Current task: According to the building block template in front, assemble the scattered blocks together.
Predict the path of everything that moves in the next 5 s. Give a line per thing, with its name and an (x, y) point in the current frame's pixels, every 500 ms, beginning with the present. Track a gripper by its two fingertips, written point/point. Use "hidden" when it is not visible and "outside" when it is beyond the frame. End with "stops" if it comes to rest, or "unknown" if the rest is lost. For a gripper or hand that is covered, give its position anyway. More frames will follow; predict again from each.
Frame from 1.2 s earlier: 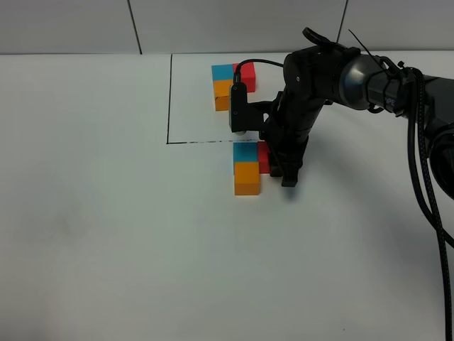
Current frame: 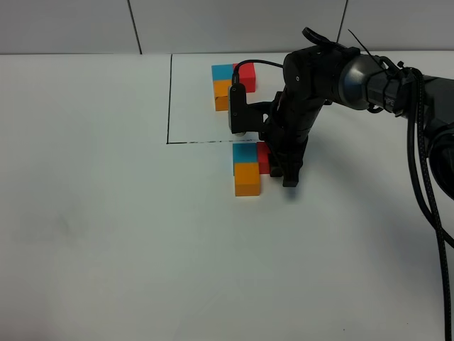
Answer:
black robot gripper: (275, 175)/(273, 150) (279, 175)/(277, 151) (288, 176)/(285, 153) (309, 157)/(306, 138) (379, 125)/(375, 112) (430, 116)/(428, 105) (451, 134)/(450, 121) outside outside outside outside

